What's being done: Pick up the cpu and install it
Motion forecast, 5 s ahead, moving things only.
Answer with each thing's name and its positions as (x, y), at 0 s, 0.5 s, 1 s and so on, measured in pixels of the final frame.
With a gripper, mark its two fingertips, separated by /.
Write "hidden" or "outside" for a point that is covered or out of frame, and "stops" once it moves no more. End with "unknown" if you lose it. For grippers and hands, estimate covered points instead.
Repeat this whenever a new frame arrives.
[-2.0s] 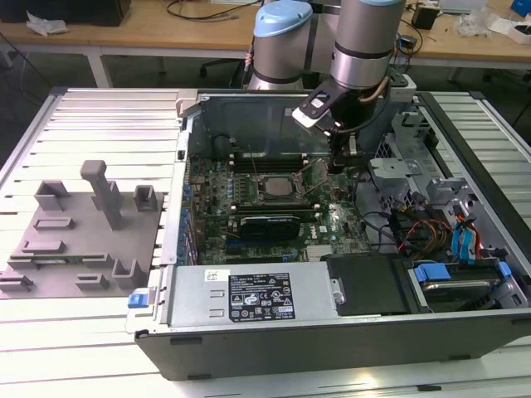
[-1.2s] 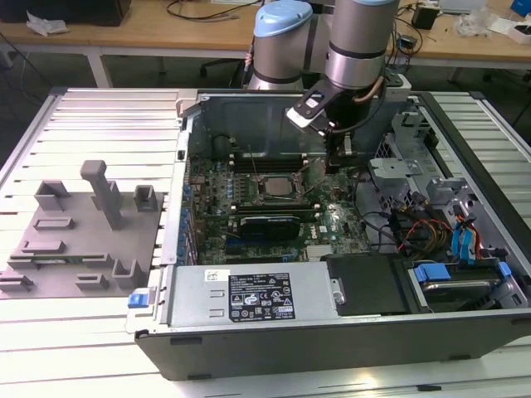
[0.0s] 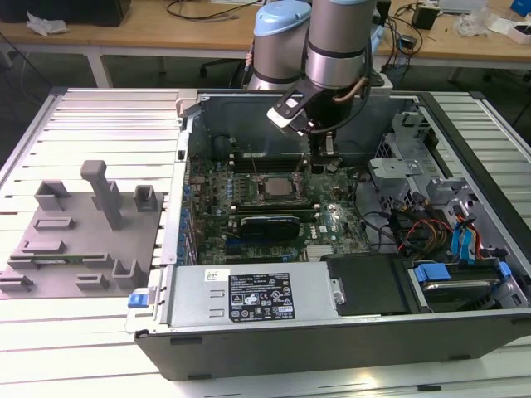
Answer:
metal CPU socket load plate: (299, 172) (294, 173) (288, 177) (280, 187) stops
gripper: (316, 173)/(315, 173) (308, 173)/(308, 173) (298, 173)/(297, 173) (291, 173)/(291, 173) (290, 173)/(290, 173) (287, 176)/(287, 175) stops

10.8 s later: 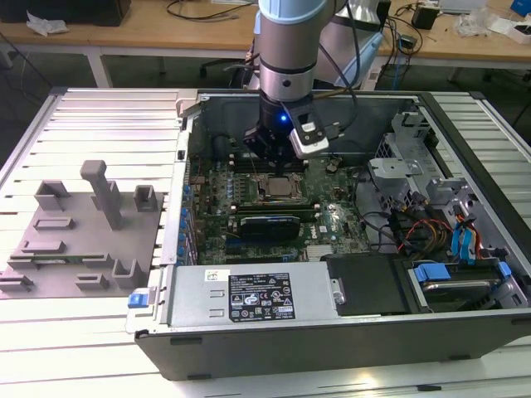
gripper: (279, 175)/(279, 175) (278, 176)/(277, 176) (277, 177)/(276, 177) (275, 179)/(275, 179) (272, 182)/(272, 181) (268, 185)/(267, 185) (265, 187)/(265, 187) stops

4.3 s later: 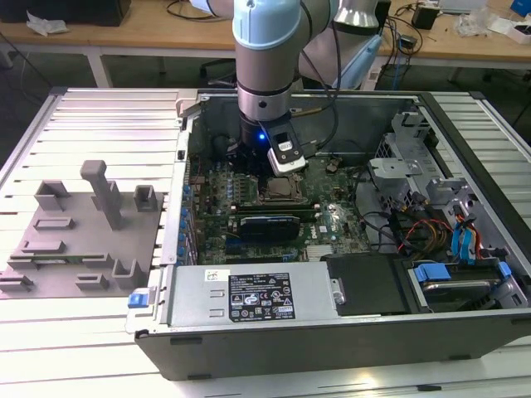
gripper: (263, 189)/(262, 189) (263, 189)/(262, 189) (263, 189)/(262, 189) (263, 187)/(263, 187) (263, 185)/(263, 185) (263, 181)/(263, 181) (271, 181)/(271, 181) (283, 181)/(283, 181) (284, 178)/(283, 178) (284, 174)/(284, 174) (284, 172)/(284, 172)

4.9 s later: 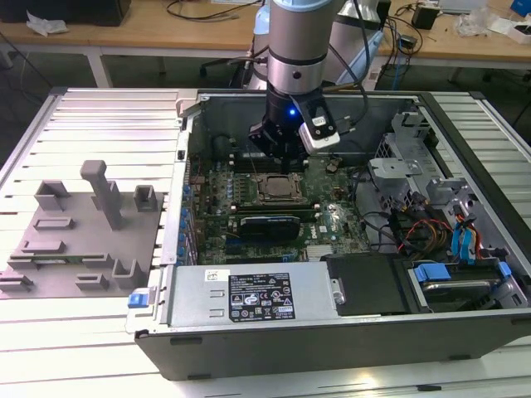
gripper: (284, 172)/(284, 172) (283, 172)/(283, 172) (283, 171)/(283, 171) (283, 171)/(283, 171) (283, 171)/(283, 171) (283, 170)/(283, 170) (283, 170)/(282, 170) (279, 170)/(279, 170) (274, 170)/(273, 170) (269, 170)/(269, 170) (265, 170)/(265, 170)

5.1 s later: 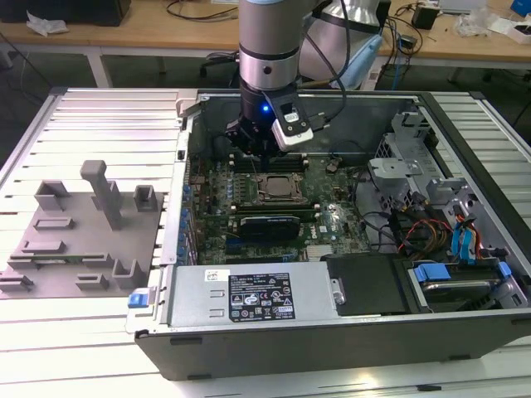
gripper: (264, 170)/(264, 170) (261, 170)/(261, 170) (256, 171)/(256, 171) (250, 171)/(249, 171) (246, 171)/(245, 171) (244, 168)/(244, 168) (242, 163)/(242, 163) (241, 158)/(241, 158) (241, 155)/(240, 155) (243, 154)/(242, 154) (253, 154)/(252, 154)

